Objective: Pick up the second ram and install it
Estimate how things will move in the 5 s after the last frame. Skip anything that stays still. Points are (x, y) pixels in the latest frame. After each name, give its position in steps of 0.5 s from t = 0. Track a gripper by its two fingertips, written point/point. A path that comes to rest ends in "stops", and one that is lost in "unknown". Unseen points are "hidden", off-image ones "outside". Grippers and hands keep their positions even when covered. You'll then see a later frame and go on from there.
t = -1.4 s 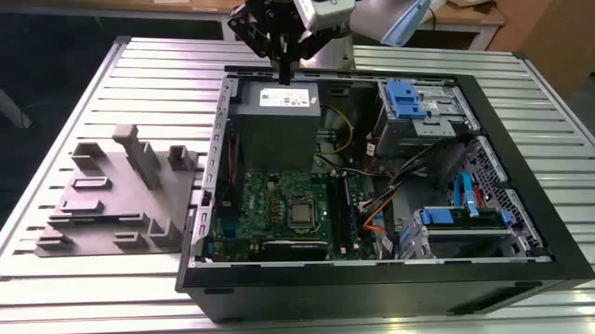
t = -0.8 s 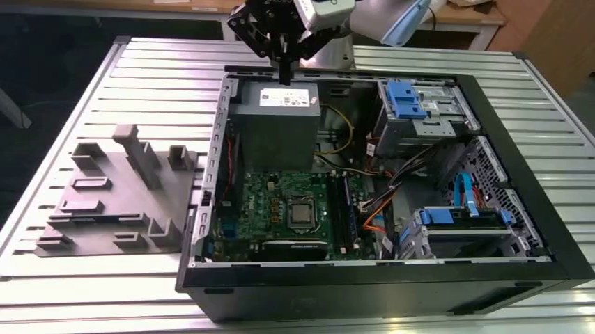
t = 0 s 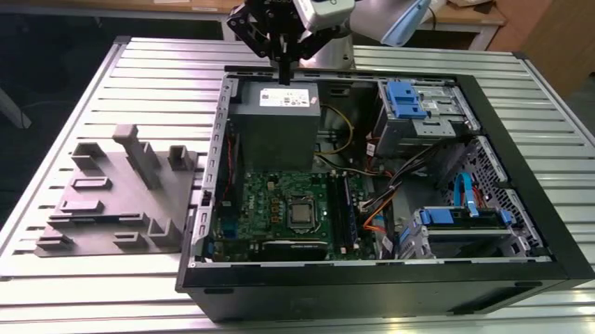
gripper: (284, 86)/(284, 86) (280, 86)/(280, 86) (276, 86)/(276, 86) (272, 87)/(272, 87) (269, 87)/(269, 87) (265, 87)/(265, 87) (258, 87)/(258, 87) (250, 88)/(250, 88) (239, 88)/(239, 88) (226, 89)/(226, 89) (214, 89)/(214, 89)

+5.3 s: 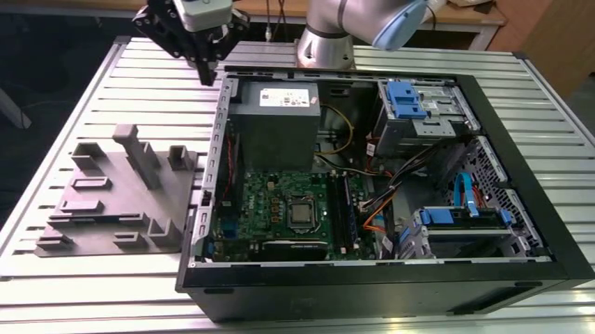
gripper: (207, 89)/(207, 89) (195, 90)/(195, 90) (181, 91)/(181, 91) (168, 91)/(168, 91) (156, 92)/(156, 92) (148, 93)/(148, 93) (140, 93)/(140, 93) (131, 94)/(131, 94) (122, 96)/(122, 96) (113, 98)/(113, 98) (103, 101)/(103, 101)

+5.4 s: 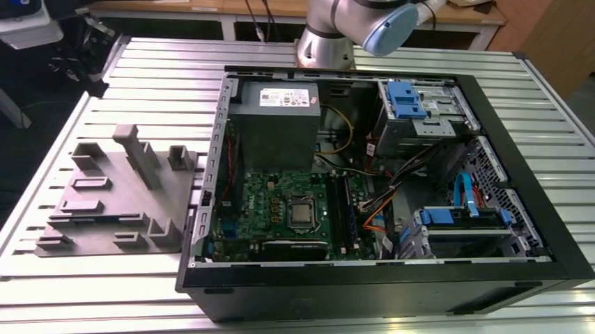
gripper: (99, 104)/(99, 104) (96, 111)/(96, 111) (93, 124)/(93, 124) (90, 138)/(90, 138) (89, 147)/(89, 147) (85, 152)/(85, 152) (81, 158)/(81, 158) (80, 165)/(80, 165) (79, 172)/(79, 172) (80, 179)/(80, 179) (81, 186)/(81, 186)

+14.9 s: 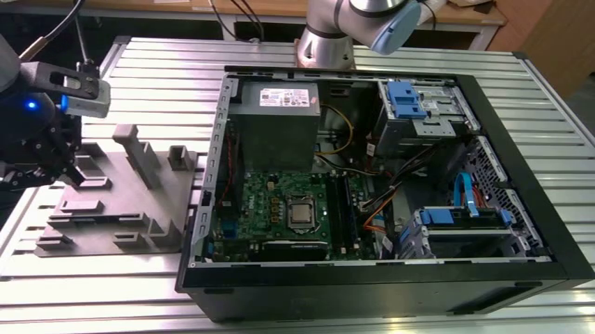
gripper: (77, 194)/(77, 194) (77, 195)/(77, 195) (78, 195)/(78, 195) (79, 197)/(79, 197) (81, 200)/(81, 200) (82, 202)/(82, 202) (82, 205)/(82, 205) (84, 208)/(84, 208) (84, 211)/(84, 211) (85, 215)/(85, 215) (86, 218)/(86, 218)

